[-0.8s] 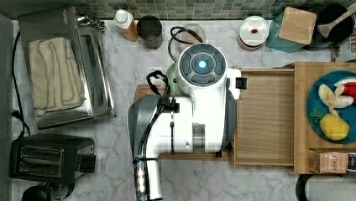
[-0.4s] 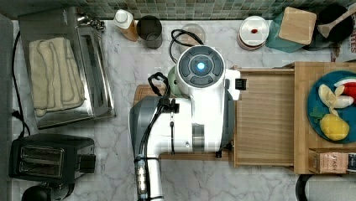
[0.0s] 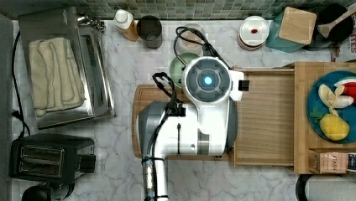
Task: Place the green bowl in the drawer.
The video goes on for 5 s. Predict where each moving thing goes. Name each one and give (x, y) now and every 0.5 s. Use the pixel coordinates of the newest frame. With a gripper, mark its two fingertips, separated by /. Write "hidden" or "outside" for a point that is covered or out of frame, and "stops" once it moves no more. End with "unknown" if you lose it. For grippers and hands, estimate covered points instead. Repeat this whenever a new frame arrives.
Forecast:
green bowl: (189, 71) (223, 86) (252, 97) (275, 104) (274, 106) (267, 111) (261, 119) (256, 123) stops
gripper: (202, 88)/(199, 84) (224, 106)/(221, 101) (267, 119)/(266, 114) (282, 126)/(282, 121) (277, 121)/(277, 116) (269, 131)/(269, 126) (264, 136)/(264, 132) (262, 146)/(261, 130) (266, 149)/(264, 126) (267, 150)/(265, 127) (269, 148)/(266, 125)

